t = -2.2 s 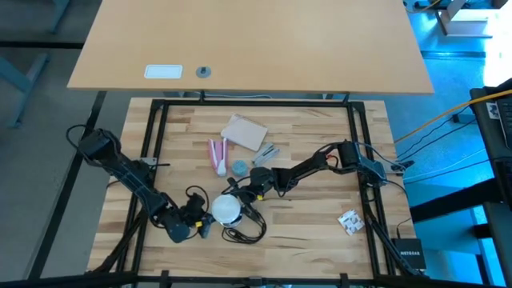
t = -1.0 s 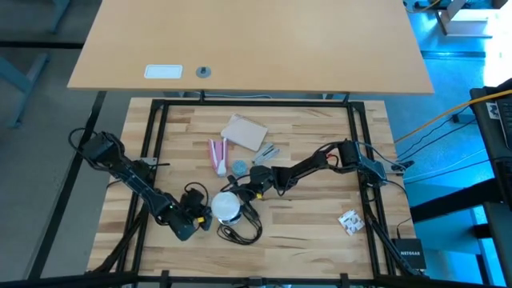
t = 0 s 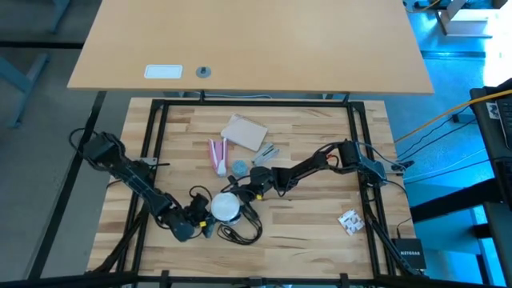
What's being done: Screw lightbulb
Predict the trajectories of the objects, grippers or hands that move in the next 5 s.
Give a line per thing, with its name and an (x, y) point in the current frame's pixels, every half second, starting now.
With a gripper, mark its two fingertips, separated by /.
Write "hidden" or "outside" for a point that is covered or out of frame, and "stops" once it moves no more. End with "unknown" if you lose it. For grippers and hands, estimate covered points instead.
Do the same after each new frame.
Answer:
coiled black power cord: (240, 227) (239, 227) (230, 230) (219, 234) (219, 234) (220, 234) (220, 233) (210, 224) (202, 205) (204, 211) (209, 217)
robot's left gripper: (221, 218)/(221, 218) (221, 219)/(221, 219) (216, 206)/(216, 206) (215, 194)/(215, 194) (214, 216)/(214, 216) (222, 228)/(222, 228) (222, 222)/(222, 222) (210, 209)/(210, 209) (209, 189)/(209, 189) (216, 209)/(216, 209) (219, 224)/(219, 224)

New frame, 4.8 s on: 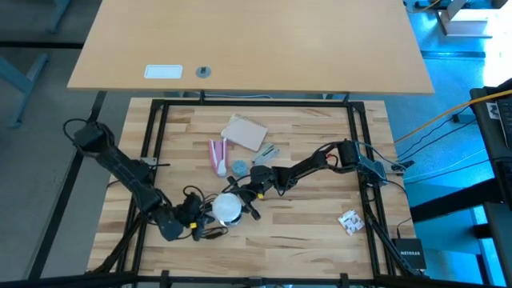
white lightbulb: (227, 209) (227, 209) (228, 209) (229, 209) (228, 209) (227, 207) (224, 203) (222, 204) (220, 204) (220, 203) (221, 197)
coiled black power cord: (208, 218) (210, 216) (211, 210) (212, 204) (215, 204) (218, 201) (221, 196) (224, 193) (228, 191) stops
robot's left gripper: (215, 219)/(215, 219) (224, 222)/(224, 222) (222, 217)/(222, 217) (218, 205)/(218, 205) (221, 193)/(221, 193) (214, 214)/(214, 214) (221, 217)/(221, 217) (220, 210)/(220, 210) (216, 205)/(216, 205) (217, 203)/(217, 203) (212, 200)/(212, 200)
robot's right gripper: (226, 215)/(221, 207) (226, 215)/(221, 207) (227, 216)/(222, 208) (228, 217)/(222, 209) (228, 217)/(223, 210) (225, 213)/(221, 205) (220, 205)/(216, 196) (220, 205)/(216, 197) (224, 210)/(219, 203) stops

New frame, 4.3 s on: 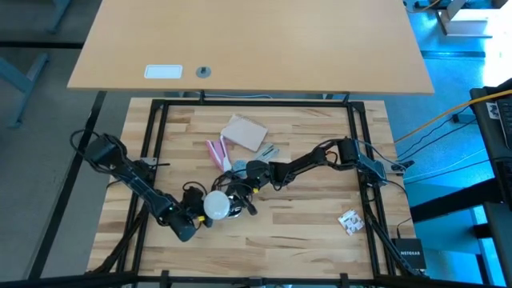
white lightbulb: (219, 205) (221, 199) (222, 194) (224, 188) (240, 191) (256, 195) (265, 196) (264, 195) (261, 190) (258, 185) (257, 181)
robot's left gripper: (216, 204)/(216, 204) (216, 203)/(216, 203) (206, 191)/(206, 191) (203, 183)/(203, 183) stops
robot's right gripper: (224, 210)/(219, 202) (223, 209)/(218, 201) (221, 205)/(216, 197) (225, 193)/(219, 185) (238, 200)/(232, 194) (263, 199)/(257, 195) (275, 193)/(269, 188) (274, 193)/(268, 187) (275, 193)/(270, 187) (274, 186)/(269, 180) (276, 181)/(271, 174)

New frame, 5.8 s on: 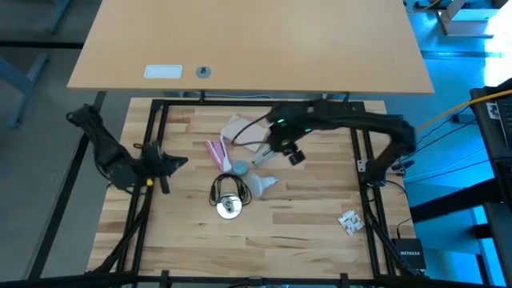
white lightbulb: (261, 184) (264, 191) (272, 198) (282, 201) (288, 201) (290, 201) (283, 201) (276, 199) (269, 193) (263, 188) (262, 187)
robot's left gripper: (189, 159)/(189, 159) (184, 154)/(184, 154) (188, 161)/(188, 161) (196, 184)/(196, 184) (196, 188)/(196, 188) (196, 191)/(196, 191) (196, 191)/(196, 191) (198, 184)/(198, 184) (200, 168)/(200, 168) (197, 153)/(197, 153) (196, 150)/(196, 150)
robot's right gripper: (274, 152)/(269, 143) (313, 134)/(312, 122) (301, 151)/(301, 140) (297, 161)/(297, 151) (294, 166)/(294, 156) (292, 167)/(292, 158) (293, 167)/(294, 158) (294, 165)/(295, 155) (299, 158)/(300, 149) (304, 154)/(305, 144) (306, 168)/(306, 159)

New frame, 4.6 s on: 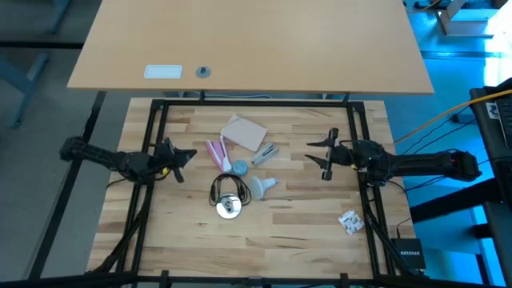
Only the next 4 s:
white lightbulb: (262, 187) (262, 187) (262, 188) (262, 189) (268, 195) (275, 199) (283, 201) stops
robot's right gripper: (305, 154)/(306, 144) (308, 171)/(308, 162) (310, 167)/(311, 157) (314, 161)/(315, 151) stops

